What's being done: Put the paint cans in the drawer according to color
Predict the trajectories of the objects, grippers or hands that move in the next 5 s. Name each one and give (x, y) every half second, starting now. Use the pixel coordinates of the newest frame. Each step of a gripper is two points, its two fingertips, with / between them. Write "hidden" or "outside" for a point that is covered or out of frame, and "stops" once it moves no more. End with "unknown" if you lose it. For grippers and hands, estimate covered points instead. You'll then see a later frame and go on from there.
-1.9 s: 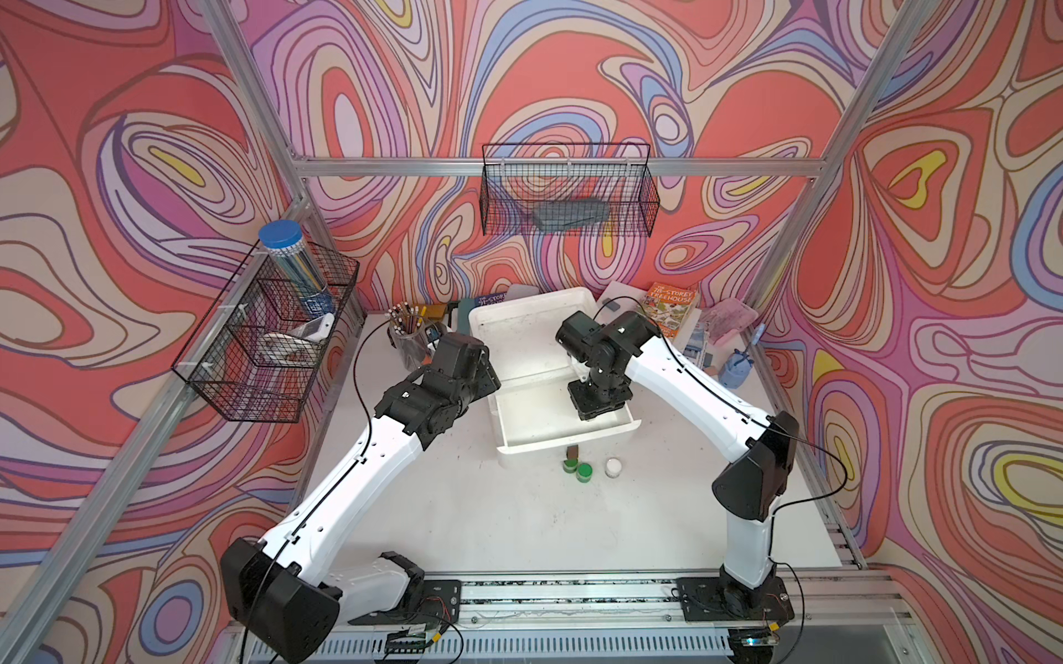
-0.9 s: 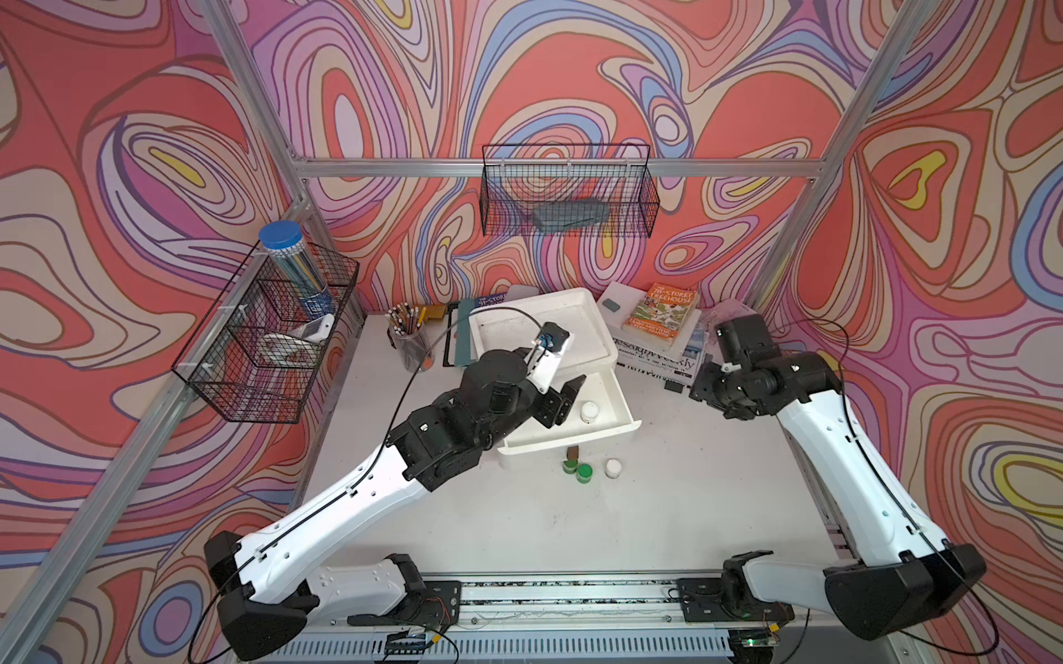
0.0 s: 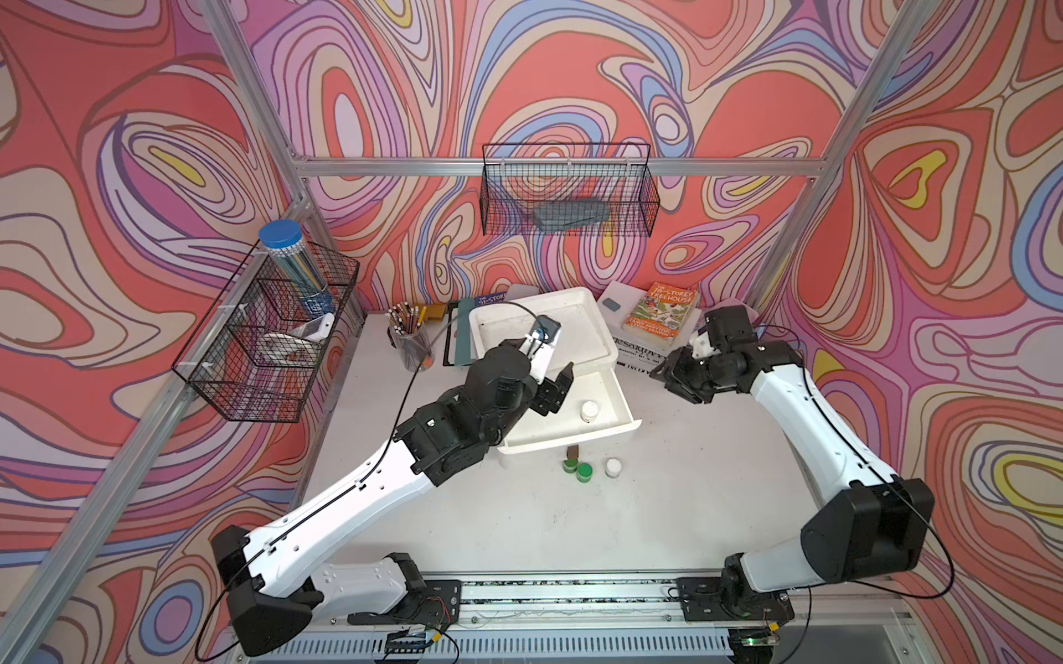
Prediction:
white drawer cabinet: (543, 370) (543, 370) (541, 370) (519, 375) (501, 380) stops
white top drawer: (561, 410) (561, 410) (560, 410) (542, 416) (527, 422) stops
white bottom drawer: (545, 417) (545, 417) (543, 417) (523, 416) (507, 415) stops
white paint can: (590, 410) (590, 410) (587, 410) (569, 411) (555, 412) hidden (555, 412) stops
robot's left gripper: (534, 344)/(571, 365) (466, 348)/(509, 345) (460, 353)/(502, 347) (463, 356)/(502, 352) (514, 352)/(549, 364) (639, 391)/(657, 429) (654, 440)/(662, 476) (641, 452)/(647, 484) (630, 446)/(636, 477) (620, 451)/(625, 481) (612, 456)/(617, 481)
robot's right gripper: (652, 375)/(669, 388) (592, 327)/(613, 331) (581, 319)/(595, 319) (540, 321)/(553, 320) (535, 308)/(557, 310) (699, 313)/(724, 330) (727, 395)/(755, 417) (725, 439)/(751, 463) (721, 437)/(746, 459) (719, 430)/(743, 452) (714, 427)/(737, 448)

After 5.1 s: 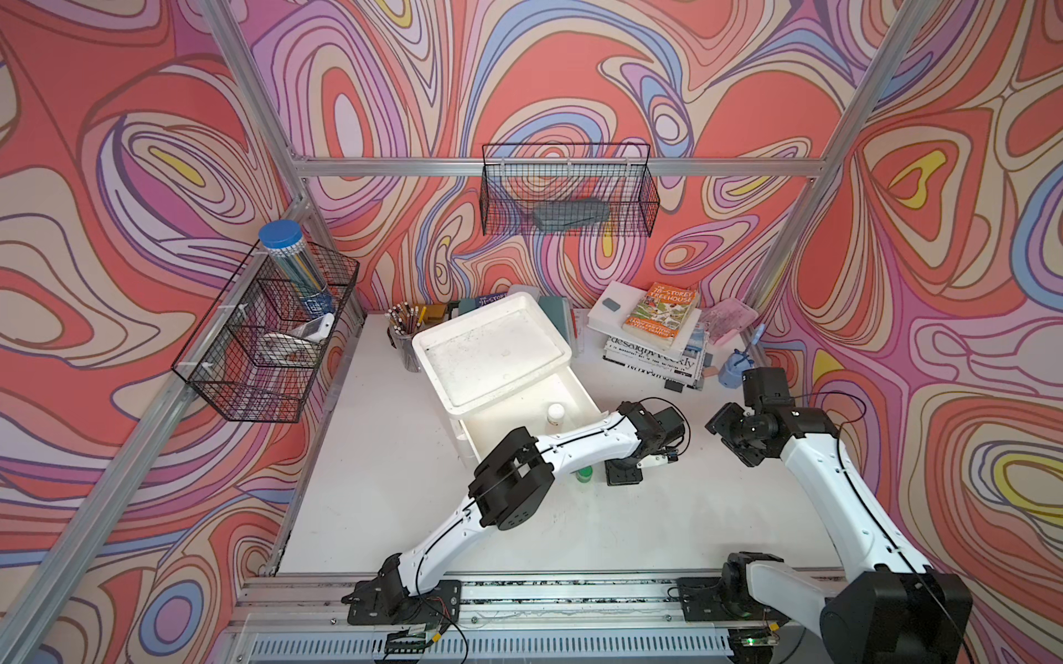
robot's left gripper: (612, 456)/(616, 480) (614, 463)/(616, 476) (642, 455)/(644, 467) (649, 429)/(653, 443) (535, 400)/(542, 412) (519, 420)/(525, 431) (515, 420)/(527, 440) (513, 362)/(540, 388) (418, 349)/(459, 349) (406, 377)/(444, 360) (424, 380)/(443, 371)
robot's right gripper: (713, 426)/(736, 447) (711, 425)/(733, 446) (711, 425)/(733, 446) (709, 423)/(730, 443) (702, 413)/(721, 432) (700, 410)/(720, 429) (701, 410)/(720, 429) (682, 382)/(704, 397) (602, 358)/(628, 358) (579, 439)/(599, 429) (553, 468)/(573, 454)

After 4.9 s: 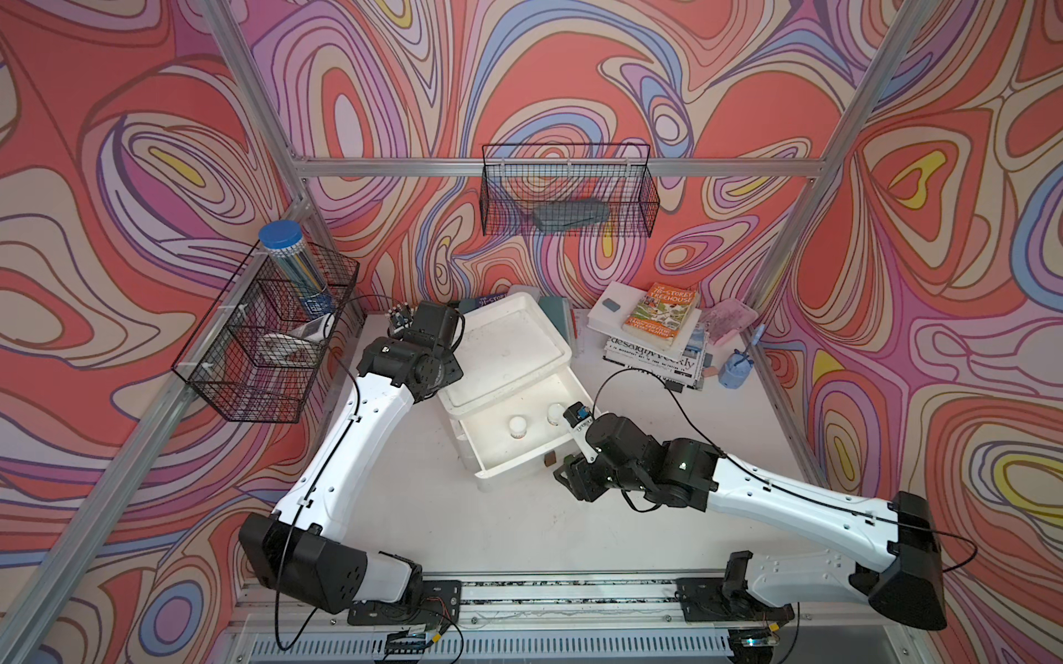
white top drawer: (527, 422) (521, 411) (513, 396) (504, 380) (496, 366) stops
white paint can: (517, 427) (513, 416) (507, 406) (502, 400) hidden hidden hidden hidden hidden hidden hidden
robot's right gripper: (557, 474)/(576, 460) (543, 449)/(564, 436) (528, 456)/(548, 443) (500, 422)/(522, 411) (486, 410)/(508, 399) (502, 424)/(526, 412) (531, 453)/(555, 439) (526, 440)/(548, 428) (518, 437)/(537, 425) (523, 435)/(528, 432) (533, 449)/(533, 448)

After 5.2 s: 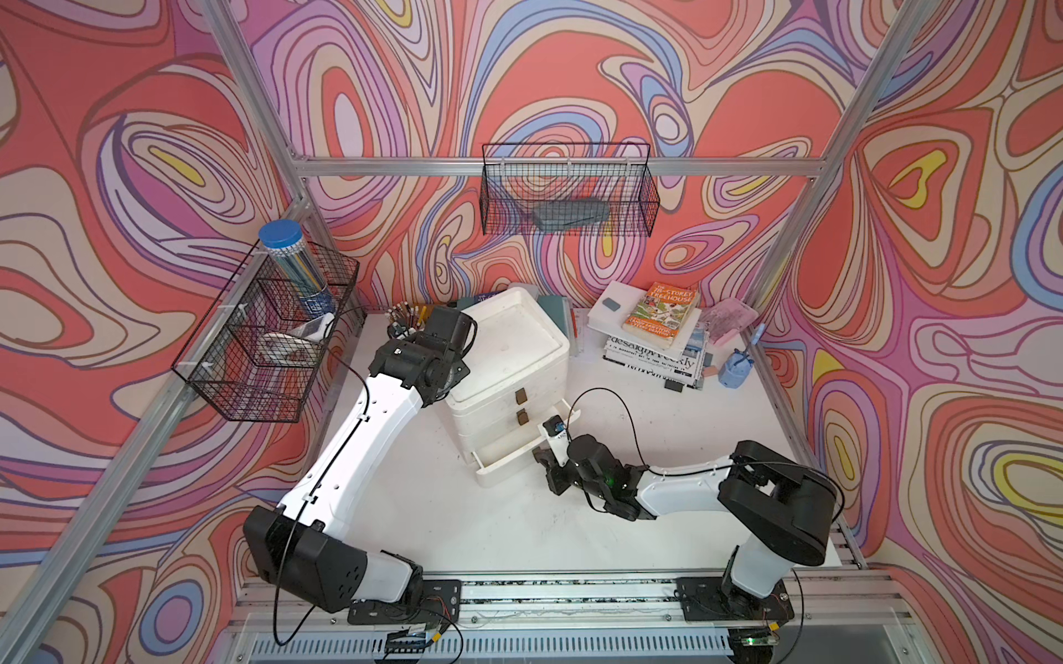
white bottom drawer: (515, 427) (524, 439) (531, 448) stops
robot's left gripper: (436, 380)/(441, 377) (436, 380)/(441, 377) (436, 380)/(441, 377) (438, 381)/(443, 378) (438, 381)/(443, 377) (433, 378)/(446, 365) (427, 379)/(448, 361) (420, 382)/(442, 365) (419, 381)/(440, 365) stops
robot's right gripper: (538, 457)/(538, 456) (547, 471)/(547, 471) (560, 483)/(560, 483) (565, 490)/(572, 484) (567, 478)/(584, 469) (596, 489)/(615, 484) (590, 487)/(609, 479) (585, 481)/(598, 474) (585, 480)/(597, 475) (584, 456)/(597, 450) (555, 430)/(567, 425)

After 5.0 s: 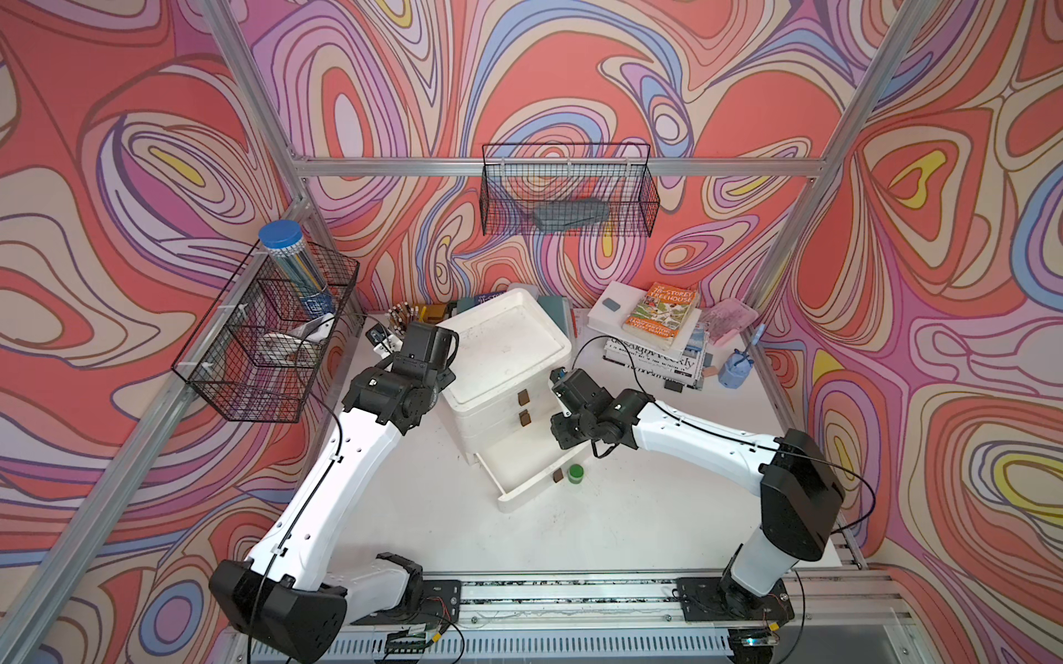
robot's left gripper: (411, 384)/(433, 366) (409, 385)/(431, 367) (409, 382)/(433, 365) (494, 356)/(520, 361) (596, 437)/(607, 465) (597, 464)/(597, 489) (590, 462)/(588, 487) (581, 468)/(581, 493) (579, 479)/(581, 498) stops
robot's right gripper: (555, 430)/(567, 425) (556, 439)/(568, 435) (553, 440)/(572, 433) (602, 413)/(624, 413) (641, 439)/(663, 445) (673, 446)/(697, 455) (693, 452)/(717, 464) stops

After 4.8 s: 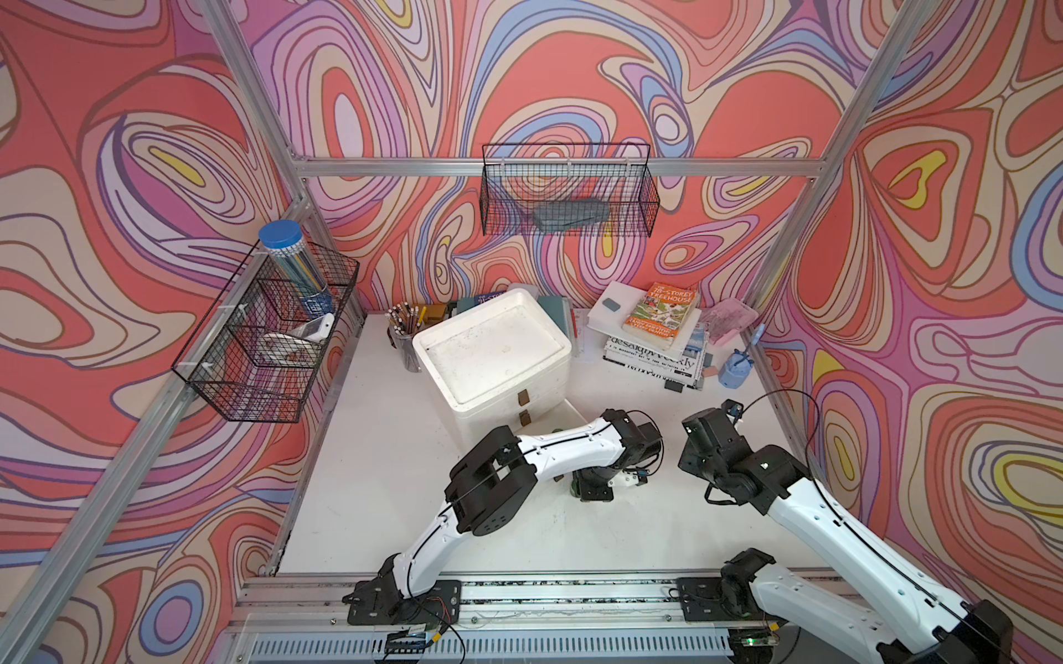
white bottom drawer: (535, 453) (535, 453) (535, 453) (535, 453) (535, 453) (535, 453) (534, 452) (526, 441) (515, 426) (505, 410) (505, 410)
robot's left gripper: (578, 484)/(580, 496) (575, 457)/(578, 470) (531, 447)/(536, 458) (533, 458)/(539, 468) (534, 445)/(544, 462) (510, 339)/(540, 360) (468, 344)/(504, 355) (474, 367)/(506, 372) (479, 365)/(510, 369) (480, 364)/(510, 368) (410, 370)/(455, 365)
robot's right gripper: (688, 450)/(713, 460) (687, 448)/(711, 458) (684, 446)/(708, 456) (684, 446)/(708, 456) (683, 446)/(708, 455) (635, 434)/(656, 437) (565, 492)/(583, 479) (548, 482)/(565, 469) (516, 455)/(534, 443) (509, 443)/(528, 433) (553, 442)/(578, 433)

